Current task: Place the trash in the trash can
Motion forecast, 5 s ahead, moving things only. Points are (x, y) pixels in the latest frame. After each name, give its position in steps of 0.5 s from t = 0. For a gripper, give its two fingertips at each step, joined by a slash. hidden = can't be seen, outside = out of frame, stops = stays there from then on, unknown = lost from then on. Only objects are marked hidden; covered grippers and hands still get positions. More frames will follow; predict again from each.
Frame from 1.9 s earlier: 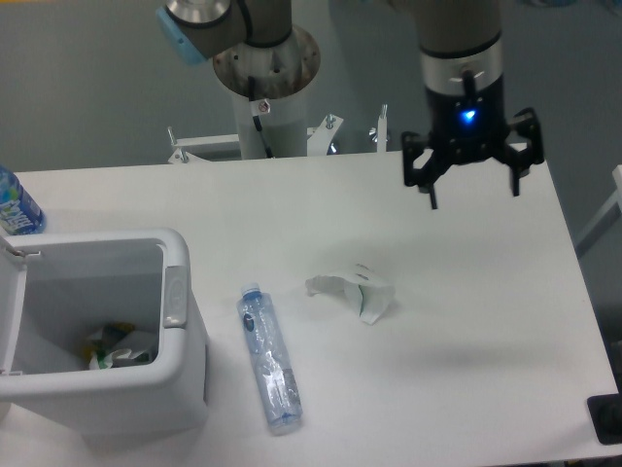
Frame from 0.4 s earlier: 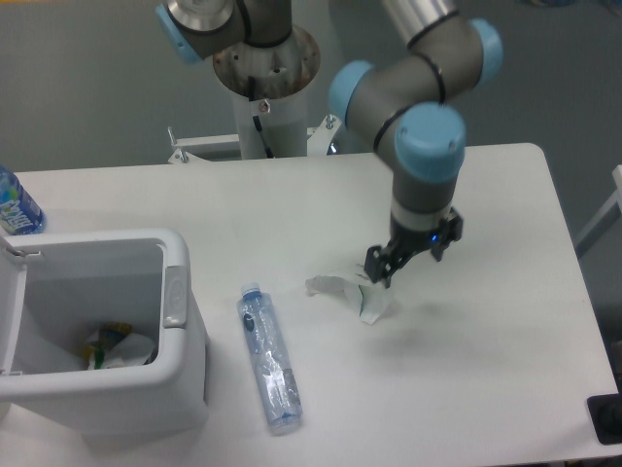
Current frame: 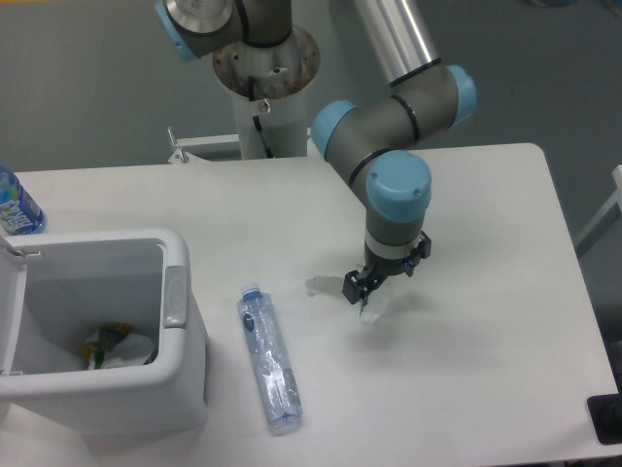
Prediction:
crumpled white plastic wrapper: (354, 292) (345, 278) (342, 283) (362, 293) (400, 290) (399, 244) (261, 235) (154, 265) (105, 305) (118, 335) (118, 335)
gripper: (405, 273)/(363, 300) (389, 280)/(377, 288) (384, 284)/(384, 284) (408, 292)/(408, 292) (462, 282)/(462, 282) (468, 256)/(468, 256) (321, 263)/(321, 263) (155, 297)/(155, 297) (171, 309)/(89, 283) (288, 310)/(209, 315) (402, 337)/(337, 362)

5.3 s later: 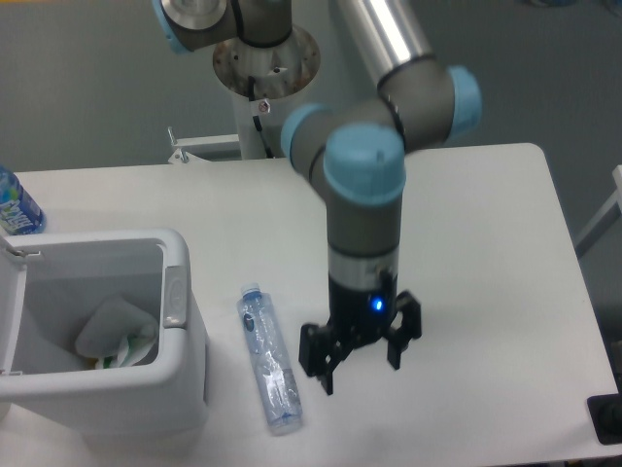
clear plastic bottle: (270, 360) (270, 360) (270, 360) (270, 360) (270, 360) (269, 359) (274, 359) (339, 366) (371, 354) (275, 343) (123, 347)
gripper: (390, 367)/(330, 389) (350, 395)/(293, 411) (319, 396)/(264, 410) (311, 399)/(258, 411) (311, 400)/(259, 412) (302, 402)/(267, 411) (301, 403)/(270, 410) (391, 415)/(353, 427) (463, 388)/(417, 407) (321, 379)/(264, 391) (152, 386)/(94, 388)

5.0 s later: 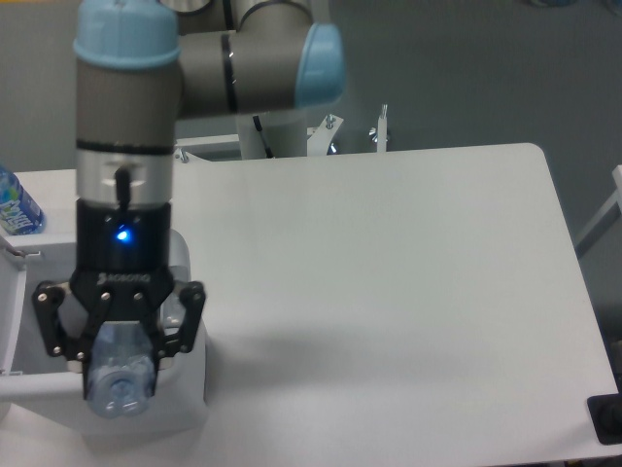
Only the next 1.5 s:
clear plastic bottle: (123, 347) (134, 351) stops
gripper: (152, 386)/(94, 388) (174, 378)/(81, 382) (382, 344)/(302, 372) (501, 260)/(424, 275)

